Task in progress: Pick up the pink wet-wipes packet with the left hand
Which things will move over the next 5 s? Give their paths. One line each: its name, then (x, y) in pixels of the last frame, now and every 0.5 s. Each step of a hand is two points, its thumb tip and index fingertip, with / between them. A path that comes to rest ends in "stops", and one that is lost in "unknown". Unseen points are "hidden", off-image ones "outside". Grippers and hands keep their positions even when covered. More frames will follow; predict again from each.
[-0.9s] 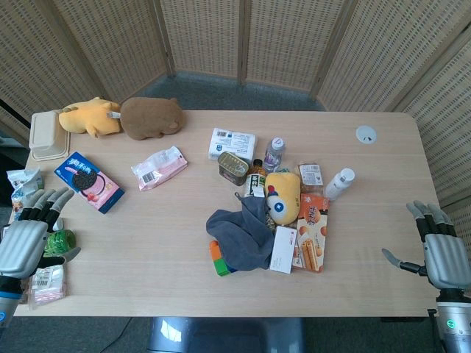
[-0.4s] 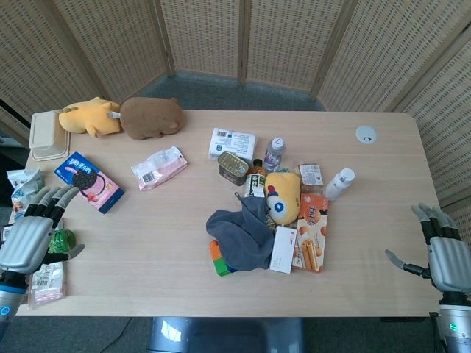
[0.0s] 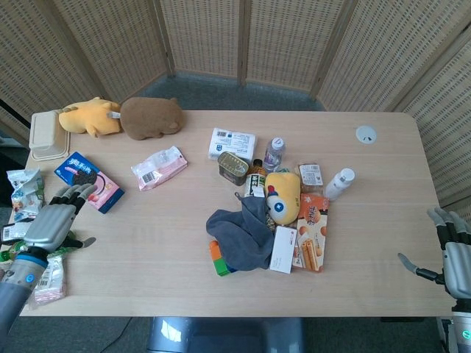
pink wet-wipes packet: (160, 168) (160, 168) (160, 168) (161, 168) (168, 187) (169, 191) (169, 191) (163, 202) (149, 197) (86, 170) (74, 154)
left robot hand: (95, 239)/(96, 187) (121, 218)/(125, 174) (146, 205)/(150, 165) (161, 205)/(164, 166) (162, 226)/(172, 187) (161, 217)/(172, 176) (167, 212)/(176, 171) (166, 210)/(171, 191) (152, 197)/(151, 186) (89, 168)/(85, 156) (77, 153)/(69, 140)
right robot hand: (399, 254)/(428, 210) (411, 254)/(444, 213) (427, 257)/(467, 216) (433, 257)/(470, 217) (431, 255)/(470, 215) (437, 257)/(470, 217) (447, 261)/(470, 221) (451, 263)/(470, 222) (448, 262)/(470, 222) (433, 257)/(470, 217) (424, 254)/(463, 214)

